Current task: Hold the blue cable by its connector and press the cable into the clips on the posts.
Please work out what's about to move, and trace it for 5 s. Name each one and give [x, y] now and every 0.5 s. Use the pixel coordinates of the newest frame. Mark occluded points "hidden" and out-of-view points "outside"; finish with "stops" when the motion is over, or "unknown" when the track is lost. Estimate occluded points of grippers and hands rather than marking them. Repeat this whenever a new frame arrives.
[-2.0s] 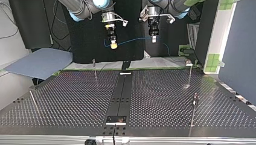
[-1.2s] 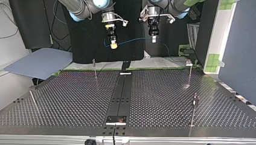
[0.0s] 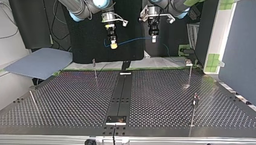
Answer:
blue cable: [145, 38] [145, 36] [145, 36] [147, 36] [149, 37] [150, 40] [151, 48] [152, 56] [153, 60] [157, 65] [163, 68]
robot's left gripper: [154, 42] [154, 39] [154, 39] [154, 39] [155, 44] [157, 48] [160, 56] [166, 59] [169, 63] [183, 68] [197, 75]
robot's right gripper: [114, 46] [114, 46] [117, 46] [120, 44] [121, 39] [123, 43] [124, 53] [123, 65] [121, 71] [122, 73] [124, 74]

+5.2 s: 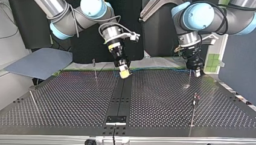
blue cable: [165, 68] [170, 74] [174, 81] [175, 80] [174, 82] [172, 88] [171, 93] [172, 95] [172, 96] [172, 98] [171, 99]
robot's left gripper: [198, 75] [206, 85] [218, 94] [219, 99] [216, 104] [212, 106] [210, 112] [213, 114] [212, 116] [210, 116] [211, 110]
robot's right gripper: [126, 74] [129, 78] [129, 81] [128, 83] [127, 85] [123, 88] [118, 94] [123, 97] [120, 106] [120, 111] [120, 110]

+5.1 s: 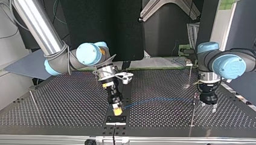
robot's left gripper: [210, 109] [205, 94] [202, 87] [202, 86] [197, 85] [195, 86] [195, 86] [196, 85] [201, 84] [200, 84] [187, 92]

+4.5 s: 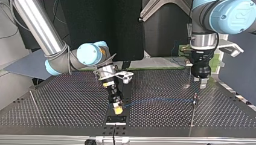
blue cable: [171, 100] [171, 100] [171, 100] [171, 100] [171, 100] [170, 100] [170, 97] [169, 91] [169, 85] [168, 81] [167, 79]
robot's left gripper: [200, 84] [187, 92] [180, 95] [178, 102] [177, 108] [178, 108] [177, 107] [172, 101] [157, 86] [144, 72] [135, 65]
robot's right gripper: [120, 109] [120, 108] [120, 108] [120, 108] [120, 108] [120, 108] [120, 108] [120, 103] [117, 95] [111, 90] [106, 82]

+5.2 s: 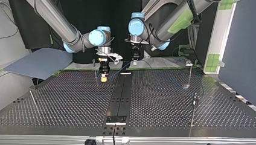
blue cable: [166, 79] [166, 77] [164, 75] [163, 74] [160, 73] [159, 73] [158, 74] [157, 75] stops
robot's left gripper: [135, 64] [138, 62] [137, 61] [136, 58] [128, 57] [123, 55] [118, 54] [112, 54] [108, 54] [107, 56] [104, 63]
robot's right gripper: [105, 78] [107, 66] [107, 53] [101, 48] [95, 44] [88, 50] [80, 55] [74, 57] [74, 57] [73, 58] [70, 61]

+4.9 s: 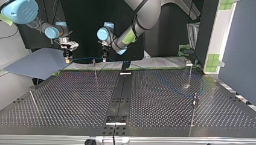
blue cable: [158, 75] [158, 79] [158, 79] [158, 79] [158, 77] [158, 81] [158, 82] [158, 80] [158, 75] stops
robot's left gripper: [105, 61] [105, 66] [105, 67] [106, 69] [108, 69] [109, 71] [110, 73] [111, 72] [106, 65] [98, 62] [96, 61]
robot's right gripper: [70, 60] [70, 62] [71, 64] [70, 66] [71, 67] [68, 72] [68, 73] [68, 74] [69, 74] stops

